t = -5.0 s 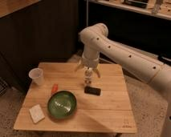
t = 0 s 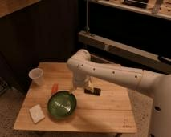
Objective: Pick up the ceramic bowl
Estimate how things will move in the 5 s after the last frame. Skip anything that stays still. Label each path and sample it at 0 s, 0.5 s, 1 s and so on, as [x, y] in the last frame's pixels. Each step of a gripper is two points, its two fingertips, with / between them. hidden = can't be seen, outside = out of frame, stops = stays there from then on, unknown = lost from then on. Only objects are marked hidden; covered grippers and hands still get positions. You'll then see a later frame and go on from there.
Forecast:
robot's right gripper: [89, 92]/[70, 94] [89, 95]/[70, 97] [89, 98]/[70, 100] [87, 100]/[70, 102] [82, 102]/[75, 103] [86, 102]/[71, 104] [87, 101]/[69, 104] [86, 102]/[68, 105] [84, 103]/[67, 105] [80, 104]/[63, 106] [79, 103]/[63, 105]

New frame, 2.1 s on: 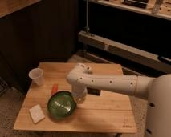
robot's right gripper: [82, 103]/[75, 104] [87, 101]/[70, 104] [87, 102]/[69, 104] [86, 102]/[68, 105] [84, 103]/[67, 106] [79, 104]/[62, 106] [79, 103]/[63, 105] [79, 103]/[63, 105] [79, 103]/[63, 105] [79, 103]/[63, 105] [77, 103]/[64, 106]

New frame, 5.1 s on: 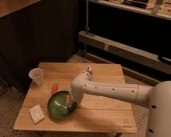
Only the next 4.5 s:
green ceramic bowl: [62, 105] [59, 106] [59, 107] [60, 108] [60, 108] [59, 107] stops
robot's right gripper: [76, 104]/[66, 106] [71, 105]/[70, 105] [72, 105]/[71, 105] [72, 104]/[71, 104] [72, 104]/[71, 104] [72, 103]/[71, 104] [72, 103]/[71, 103] stops

